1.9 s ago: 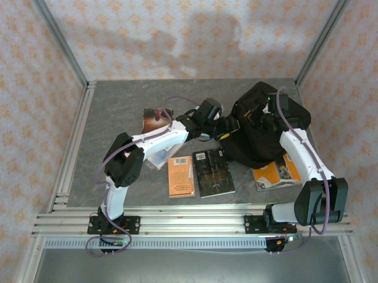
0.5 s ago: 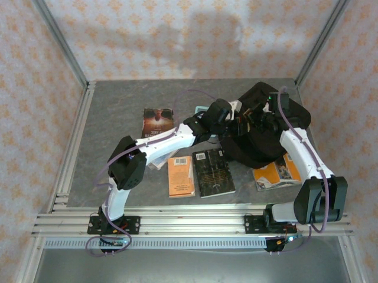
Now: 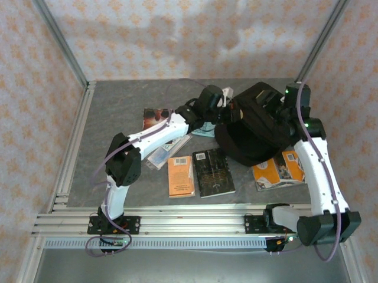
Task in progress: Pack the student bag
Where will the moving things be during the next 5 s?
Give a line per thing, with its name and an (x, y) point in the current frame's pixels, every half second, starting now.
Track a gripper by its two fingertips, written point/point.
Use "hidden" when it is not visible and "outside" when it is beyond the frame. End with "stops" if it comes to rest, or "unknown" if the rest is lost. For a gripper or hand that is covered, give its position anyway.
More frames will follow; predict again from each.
black backpack: (260, 126) (256, 126) (252, 126) (249, 126) (259, 116) (268, 111) stops
light blue calculator: (205, 121) (205, 121) (205, 121) (205, 121) (205, 121) (205, 121) (205, 121) (205, 123) (204, 129) (202, 136) (202, 143)
black book with barcode: (213, 172) (213, 172) (213, 172) (213, 172) (213, 172) (213, 172) (213, 172) (213, 172) (213, 172) (214, 175) (215, 180)
robot's left gripper: (241, 115)/(241, 115) (238, 104)/(238, 104) (236, 106)/(236, 106) (225, 105)/(234, 102) (191, 98)/(202, 95) (194, 105)/(206, 106) (197, 95)/(214, 99) (199, 103)/(213, 102) (202, 113)/(209, 112) (197, 122)/(203, 121) (193, 126)/(202, 125)
robot's right gripper: (262, 97)/(271, 107) (245, 117)/(258, 115) (240, 119)/(248, 116) (260, 108)/(260, 108) (276, 90)/(276, 90) (289, 83)/(290, 84) (282, 86)/(282, 87) (279, 88)/(279, 88) (279, 91)/(279, 91) (278, 93)/(278, 93) (277, 93)/(277, 93)

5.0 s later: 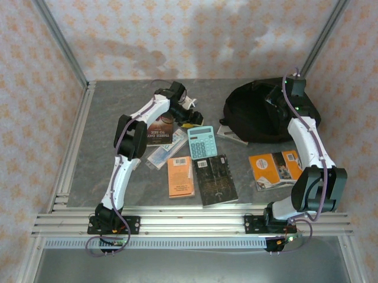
black backpack: (270, 111) (270, 111) (270, 111) (270, 111) (270, 111) (270, 111) (267, 111) (255, 111) (253, 111) (251, 111) (245, 112)
light blue calculator: (202, 143) (204, 144) (207, 146) (204, 137) (201, 133) (198, 131) (197, 123) (200, 95) (230, 100) (235, 109) hidden
robot's left gripper: (193, 126)/(202, 125) (194, 126)/(203, 126) (201, 132)/(205, 133) (197, 131)/(197, 131) (182, 124)/(188, 124) (185, 128)/(190, 127) (183, 120)/(183, 120) (185, 88)/(186, 88) (215, 103)/(215, 103) (227, 111)/(227, 111) (246, 121)/(253, 114)
robot's right gripper: (277, 93)/(277, 93) (275, 93)/(275, 93) (275, 93)/(275, 93) (275, 93)/(275, 93) (274, 93)/(274, 93) (273, 93)/(273, 93) (270, 88)/(270, 88) (258, 84)/(258, 84) (255, 85)/(255, 85) (247, 83)/(247, 83) (239, 83)/(239, 83)

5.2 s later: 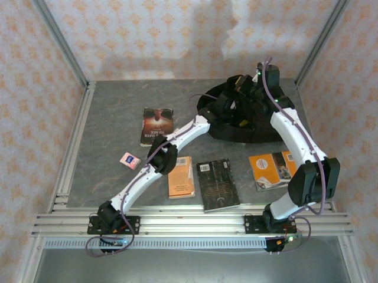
black backpack: (245, 112) (247, 110) (247, 111) (247, 111) (247, 112) (248, 112) (249, 112) (253, 112) stops
light blue calculator: hidden hidden (252, 114) hidden hidden hidden hidden (260, 120) stops
small pink and blue packet: (131, 161) (131, 161) (131, 161) hidden hidden (131, 161) (131, 161) (131, 161) (131, 161) (129, 162) (137, 148)
black book with barcode: (217, 185) (217, 185) (216, 182) (213, 176) (209, 170) (209, 167) stops
robot's left gripper: (247, 120)/(255, 113) (222, 97)/(231, 88) (208, 105)/(210, 104) (219, 186)/(219, 186) (210, 169)/(210, 169) (202, 152)/(207, 155) (162, 137)/(172, 136) (121, 147)/(140, 136) (120, 169)/(134, 152) (125, 170)/(135, 158) (126, 160)/(132, 152)
robot's right gripper: (239, 81)/(240, 81) (250, 80)/(250, 80) (253, 81)/(253, 81) (254, 82)/(254, 83) (255, 84)/(255, 85) (254, 86)/(254, 86) (262, 86)/(263, 86) (268, 82)/(268, 82) (265, 85)/(265, 85) stops

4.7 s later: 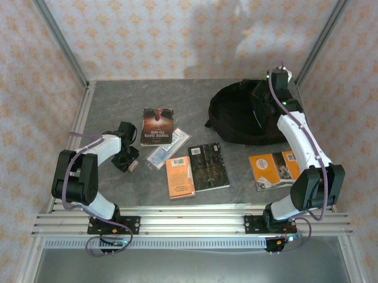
black backpack: (255, 112) (255, 113) (256, 113) (259, 114) (265, 116) (264, 114) (263, 116) stops
light blue calculator: (260, 120) (261, 121) (261, 122) (264, 123) (270, 124) (269, 125) hidden hidden hidden hidden hidden
small pink and blue packet: (129, 163) (142, 137) (214, 101) (245, 113) (259, 120) (258, 119) (257, 119) hidden hidden hidden hidden
robot's left gripper: (126, 167)/(132, 160) (138, 139)/(146, 132) (213, 102)/(221, 99) (244, 112)/(253, 106) (251, 117)/(266, 108) (226, 107)/(246, 103) (164, 117)/(186, 112) (144, 152)/(166, 148) (149, 161)/(170, 156) (156, 169)/(169, 166) (160, 175)/(170, 172)
robot's right gripper: (265, 87)/(265, 87) (262, 88)/(262, 89) (259, 90)/(259, 90) (264, 87)/(264, 87) (267, 87)/(267, 87) (270, 88)/(270, 88) (264, 92)/(264, 92) (246, 100)/(248, 101) (233, 107)/(244, 109) (198, 166)/(207, 166) (191, 168)/(198, 169)

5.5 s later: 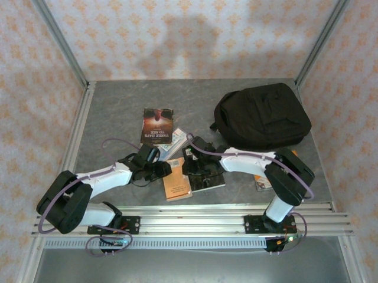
small orange paperback: (176, 179) (176, 179) (179, 175) (178, 168) (176, 161) (177, 154) (184, 149) (196, 138) (207, 127) stops
robot's left gripper: (163, 174)/(170, 171) (164, 174)/(175, 169) (168, 167)/(177, 162) (169, 171)/(176, 168) (168, 171)/(169, 170) (170, 151)/(172, 151) (177, 145)/(178, 144) (178, 147)/(179, 145) (174, 144)/(179, 135) (184, 142)/(189, 135) (188, 136)/(192, 131)
robot's right gripper: (185, 171)/(191, 172) (184, 173)/(188, 174) (184, 172)/(186, 172) (184, 172)/(185, 172) (184, 168)/(192, 169) (184, 147)/(199, 151) (179, 139)/(184, 143) (188, 136)/(188, 136) (218, 118)/(219, 121) stops

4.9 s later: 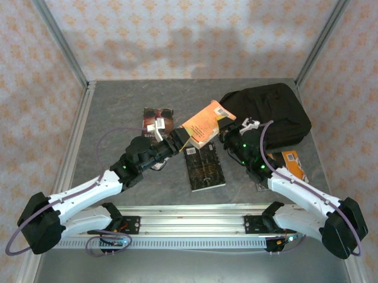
black backpack: (262, 117) (262, 117) (262, 117) (262, 117) (262, 117) (261, 117) (260, 116) (259, 115) (258, 115) (259, 114) (264, 109)
small orange paperback: (207, 124) (208, 124) (198, 121) (177, 116) (170, 126) (177, 125) (205, 119) (233, 112) (249, 114) (257, 121) (262, 117)
robot's left gripper: (188, 137)/(192, 131) (195, 136)/(199, 132) (193, 135)/(194, 134) (165, 124)/(167, 123) (163, 132)/(165, 131) (164, 133)/(167, 132) (189, 115)/(191, 114) (227, 104)/(229, 103) (256, 112)/(258, 111) (258, 124)/(268, 115) (245, 106)/(259, 100)
robot's right gripper: (218, 118)/(218, 121) (217, 118)/(217, 121) (218, 116)/(221, 126) (223, 101)/(238, 104) (223, 115)/(240, 113) (236, 114)/(238, 114) (251, 100)/(251, 100) (254, 95)/(255, 95) (254, 92)/(254, 93) (255, 89)/(255, 90) (277, 80)/(277, 80)

